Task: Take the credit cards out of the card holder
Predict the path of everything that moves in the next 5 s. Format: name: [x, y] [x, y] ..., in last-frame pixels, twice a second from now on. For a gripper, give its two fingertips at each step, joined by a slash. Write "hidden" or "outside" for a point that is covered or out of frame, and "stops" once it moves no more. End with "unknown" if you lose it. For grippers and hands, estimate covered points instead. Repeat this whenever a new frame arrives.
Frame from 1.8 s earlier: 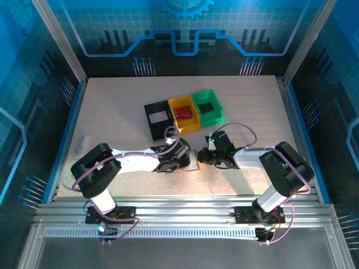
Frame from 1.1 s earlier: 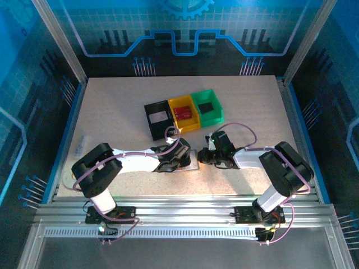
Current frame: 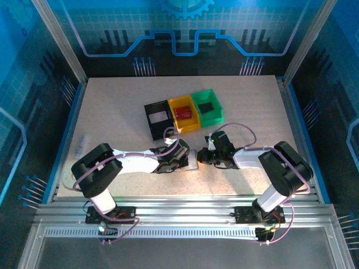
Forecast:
robot's right gripper: [198, 158]/[198, 158] [198, 158]/[198, 158] [198, 161]/[198, 161] [200, 163]/[203, 163] [200, 159]/[200, 159] stops

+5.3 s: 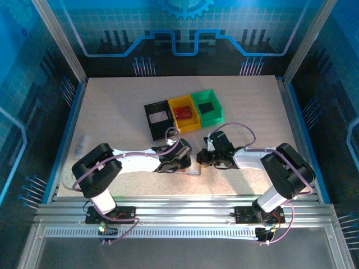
robot's left gripper: [184, 163]/[187, 162] [184, 163]/[187, 162] [184, 163]/[186, 162] [183, 162]/[185, 162] [182, 162]/[182, 162] [182, 161]/[182, 161] [179, 160]/[179, 160] [176, 160]/[179, 159] [181, 160]/[183, 159] stops

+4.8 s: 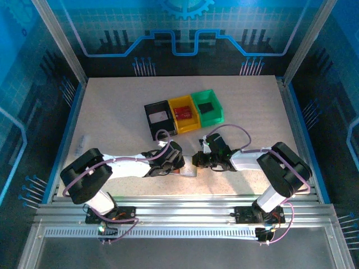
pale pink patterned card: [188, 166] [188, 166] [188, 166] [187, 166] [186, 165] [186, 165] [186, 165] [185, 165] [183, 164] [180, 164] [180, 163]
robot's left gripper: [179, 162]/[182, 161] [178, 162]/[181, 161] [179, 162]/[181, 162] [179, 162]/[180, 161] [179, 161]/[179, 161] [179, 161]/[179, 161] [180, 160]/[180, 160] [178, 160]/[178, 160] [177, 160]/[177, 160] [176, 158]/[176, 158] [176, 157]/[176, 157]

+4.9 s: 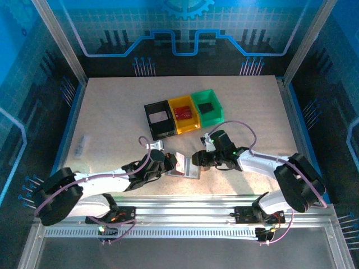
pale pink patterned card: [180, 163] [179, 161] [178, 161] [178, 161] [178, 160] [179, 160] [181, 160] [183, 161] [186, 163] [185, 169] [182, 178]
robot's left gripper: [175, 158]/[175, 158] [174, 155]/[174, 155] [173, 156]/[173, 156] [173, 156]/[173, 156] [173, 154]/[173, 154] [174, 154]/[174, 154] [175, 157]/[175, 157] [173, 158]/[173, 158] [161, 158]/[169, 155] [170, 165]/[177, 163] [172, 168]/[178, 168]
robot's right gripper: [192, 160]/[197, 160] [187, 160]/[192, 160] [183, 161]/[187, 161] [179, 162]/[182, 162] [181, 162]/[182, 162] [182, 163]/[183, 163] [181, 158]/[182, 159] [184, 158]/[184, 158] [188, 159]/[188, 159] [184, 173]/[184, 173] [182, 179]/[182, 179]

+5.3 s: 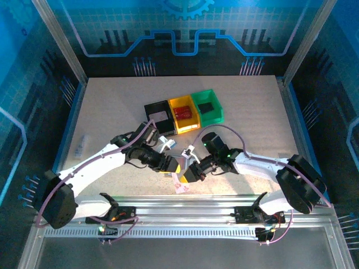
pale pink patterned card: [180, 183] [181, 184] [182, 184] [177, 164] [177, 150] [177, 149] [177, 148] [179, 148] [182, 140] [172, 124] [163, 119]
robot's left gripper: [174, 171]/[179, 172] [178, 177]/[181, 177] [180, 176]/[180, 176] [173, 158]/[173, 158] [171, 147]/[171, 147] [170, 146]/[170, 146] [170, 146]/[170, 146] [172, 146]/[172, 146] [161, 143]/[167, 139] [134, 136]/[148, 129] [123, 140]/[140, 133]
robot's right gripper: [181, 181]/[181, 181] [181, 182]/[181, 182] [182, 180]/[182, 178] [201, 149]/[211, 147] [189, 153]/[195, 152] [178, 151]/[182, 150] [180, 149]/[182, 148] [182, 150]/[183, 150] [187, 145]/[187, 145] [174, 124]/[174, 124] [165, 118]/[165, 118]

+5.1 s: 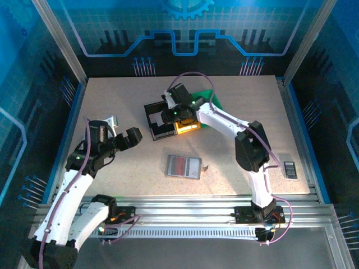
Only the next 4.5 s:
robot's left gripper: [122, 140]/[139, 133] [121, 140]/[138, 134] [121, 140]/[138, 134] [121, 141]/[139, 134] [121, 140]/[139, 134] [122, 141]/[139, 134] [122, 141]/[140, 134] [122, 141]/[140, 135] [125, 142]/[142, 136] [133, 147]/[150, 143]
robot's right gripper: [164, 119]/[164, 119] [157, 115]/[157, 115] [157, 115]/[157, 115] [156, 116]/[156, 116] [155, 116]/[155, 116] [155, 116]/[156, 116] [155, 114]/[159, 114] [155, 108]/[161, 108] [162, 104]/[170, 103] [180, 130]/[188, 129]

